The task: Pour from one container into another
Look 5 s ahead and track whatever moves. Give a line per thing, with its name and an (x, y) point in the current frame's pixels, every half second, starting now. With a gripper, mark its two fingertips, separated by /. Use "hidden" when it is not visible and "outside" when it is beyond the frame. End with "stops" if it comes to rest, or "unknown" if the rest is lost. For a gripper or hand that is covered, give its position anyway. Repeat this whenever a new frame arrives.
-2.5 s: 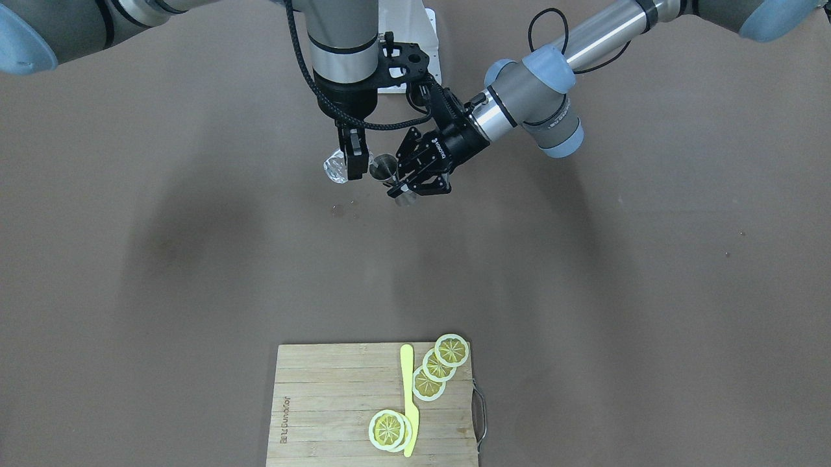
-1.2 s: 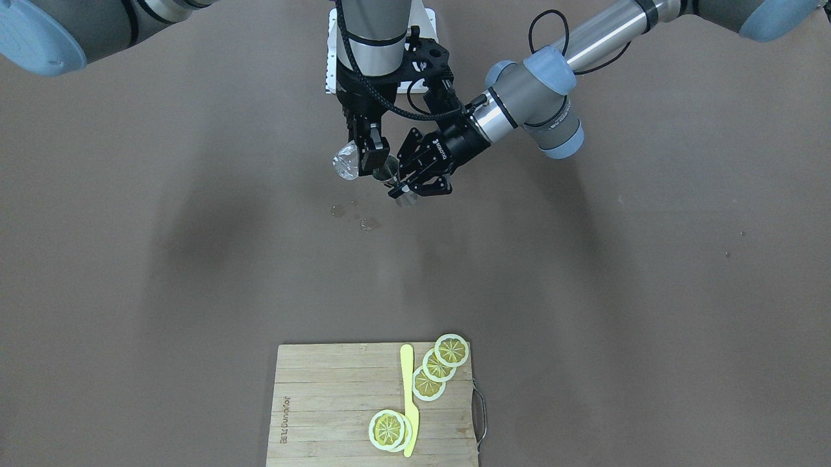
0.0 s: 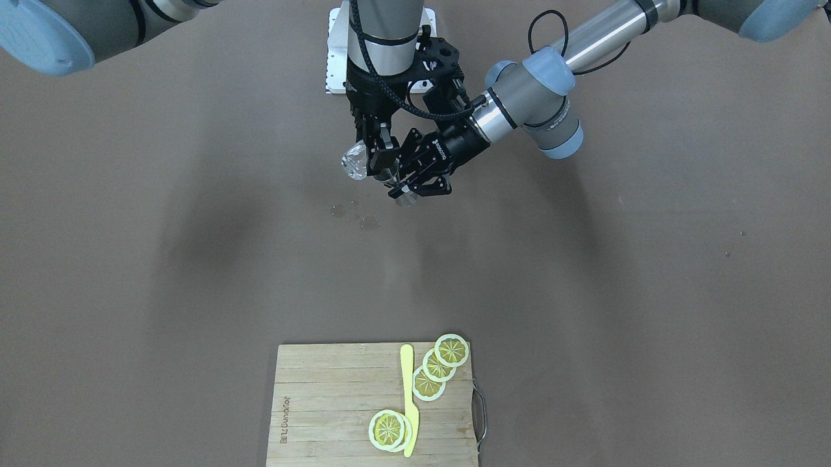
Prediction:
clear glass measuring cup: (364, 160) (362, 160) (360, 161) (360, 161) (360, 159) (358, 158) (300, 168) (240, 180) (172, 207) (115, 231) (96, 245)
steel double-cone jigger: (395, 180) (395, 182) (396, 183) (396, 183) (397, 184) (398, 185) (410, 194) (427, 205) (474, 227) (513, 242) (519, 232)
robot's left gripper: (390, 196)/(386, 187) (390, 196)/(387, 188) (391, 197)/(387, 189) (392, 197)/(388, 189) (392, 198)/(388, 189) (393, 199)/(389, 191) (395, 201)/(391, 193) (420, 221)/(415, 212) (464, 243)/(458, 235) (520, 265)/(512, 257) (567, 267)/(556, 260)
robot's right gripper: (363, 150)/(372, 175) (361, 152)/(370, 176) (358, 153)/(368, 177) (359, 153)/(369, 177) (366, 150)/(376, 173) (357, 150)/(367, 173) (315, 159)/(322, 183) (247, 170)/(249, 194) (177, 190)/(176, 215) (118, 226)/(114, 254) (88, 248)/(83, 275)

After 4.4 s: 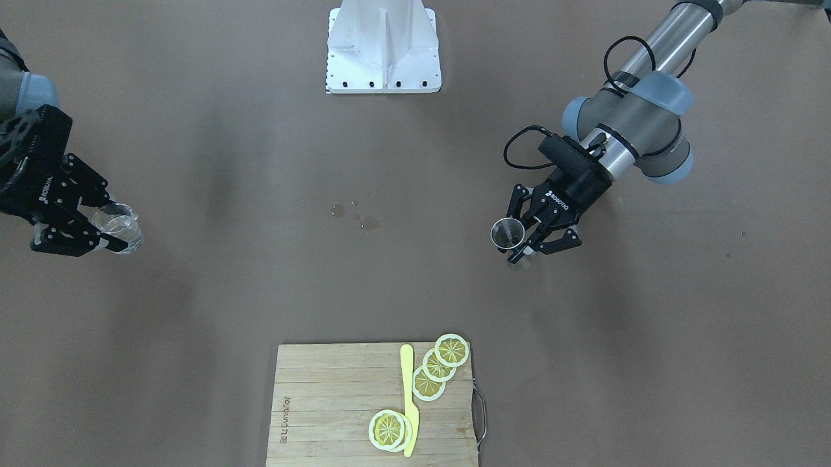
clear glass measuring cup: (119, 228) (100, 242) (81, 256) (61, 270) (68, 278) (76, 284) (96, 268) (110, 257) (121, 248) (132, 239) (137, 239)
steel double-cone jigger: (512, 244) (518, 234) (524, 225) (530, 216) (524, 215) (520, 215) (524, 210) (531, 206) (538, 202) (545, 197) (542, 193)
robot's left gripper: (508, 261)/(500, 253) (562, 268)/(552, 260) (548, 256)/(537, 250) (527, 235)/(516, 230) (522, 229)/(511, 225) (519, 233)/(509, 229) (521, 228)/(511, 224) (538, 219)/(528, 215) (545, 217)/(535, 213) (544, 214)/(534, 210) (537, 208)/(527, 204)
robot's right gripper: (129, 219)/(125, 247) (92, 244)/(87, 272) (79, 256)/(74, 282) (72, 261)/(67, 285) (71, 265)/(64, 290) (91, 275)/(81, 301) (118, 263)/(105, 289) (114, 244)/(98, 268) (130, 239)/(113, 262) (147, 233)/(131, 255) (151, 231)/(137, 253)

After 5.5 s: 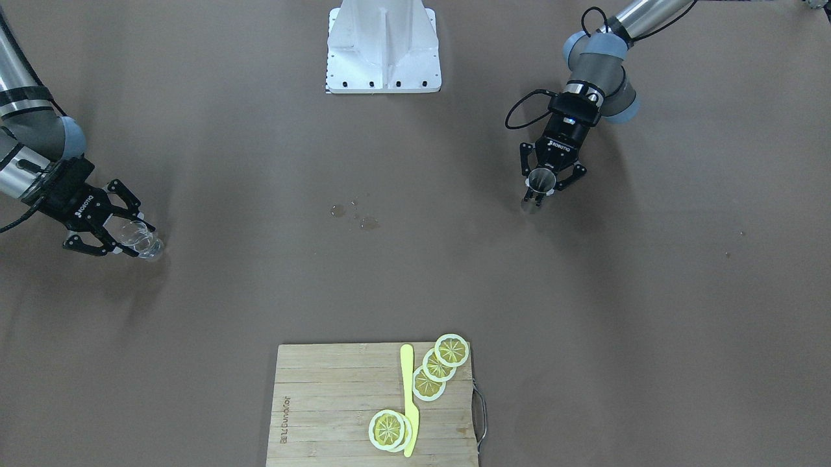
robot's left gripper: (535, 206)/(526, 202) (534, 204)/(525, 200) (533, 202)/(524, 197) (532, 200)/(522, 196) (530, 199)/(520, 194) (529, 199)/(517, 193) (532, 199)/(513, 189) (540, 194)/(503, 175) (546, 189)/(506, 167) (550, 181)/(510, 158) (562, 169)/(521, 143)
robot's right gripper: (152, 232)/(138, 254) (155, 233)/(140, 255) (156, 233)/(141, 254) (157, 232)/(141, 256) (157, 221)/(131, 259) (150, 204)/(122, 243) (95, 184)/(56, 224) (24, 202)/outside outside outside outside

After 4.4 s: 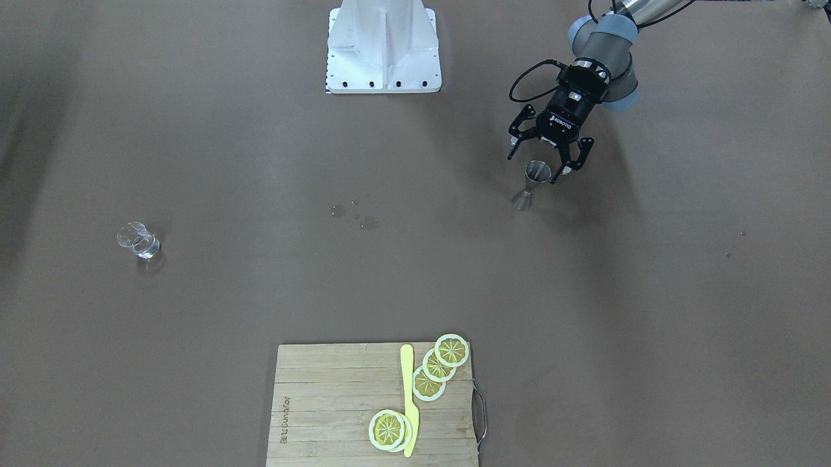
robot's left gripper: (550, 183)/(510, 161) (559, 170)/(518, 145) (574, 166)/(531, 141) (581, 172)/(533, 150) (619, 210)/(564, 192) (668, 238)/(608, 223) (713, 222)/(656, 215) (732, 199)/(680, 195) (750, 202)/(701, 198) (808, 212)/(759, 215) outside/(814, 186)

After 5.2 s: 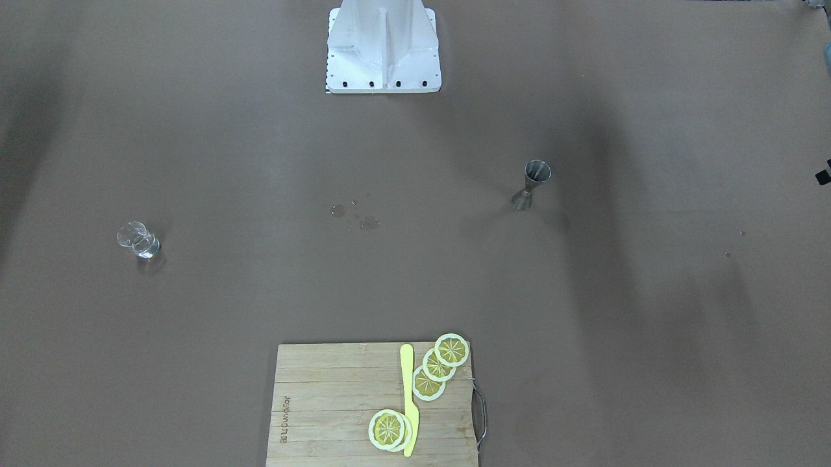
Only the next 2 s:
robot's left gripper: outside/(830, 166) outside outside outside outside

